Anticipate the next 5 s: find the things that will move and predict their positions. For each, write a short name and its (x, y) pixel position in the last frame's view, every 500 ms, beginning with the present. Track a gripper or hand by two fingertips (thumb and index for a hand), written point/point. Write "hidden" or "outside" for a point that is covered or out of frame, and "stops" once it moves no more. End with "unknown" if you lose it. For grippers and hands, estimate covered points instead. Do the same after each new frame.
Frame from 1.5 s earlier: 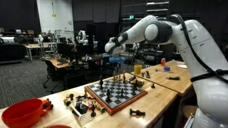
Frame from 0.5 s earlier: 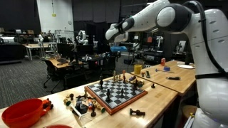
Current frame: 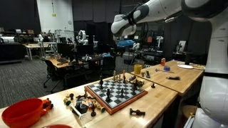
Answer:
human hand: outside outside outside (203, 56)/(201, 53) (194, 57)/(193, 54) (192, 56)/(191, 53) outside outside outside outside outside
gripper: (120, 58)/(112, 60) (123, 57)/(116, 60) (123, 58)/(116, 61) (118, 62)/(112, 66) (108, 65)/(102, 71) (99, 68)/(94, 75) (94, 71)/(88, 78) (94, 71)/(88, 78) (93, 73)/(88, 80) (91, 78)/(85, 85) (89, 81)/(83, 88)

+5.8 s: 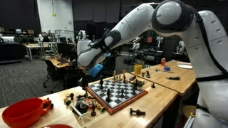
cream chess piece: (86, 94) (86, 93) (86, 81) (89, 71) (98, 67) (104, 66) (107, 71) (108, 74) (109, 76) (110, 78) (110, 79)
human hand: outside outside outside (193, 56)/(191, 52) (193, 57)/(191, 54) (192, 59)/(191, 57) (192, 61)/(190, 59) (191, 62)/(190, 60) outside outside outside
gripper: (88, 85)/(83, 90) (86, 88)/(85, 89) (85, 80)/(84, 81) (86, 73)/(85, 75) (93, 63)/(93, 64) (103, 62)/(102, 63) (105, 68)/(104, 69) (107, 71)/(106, 72) (108, 74)/(107, 75) (109, 75)/(108, 76) (109, 77)/(108, 77)

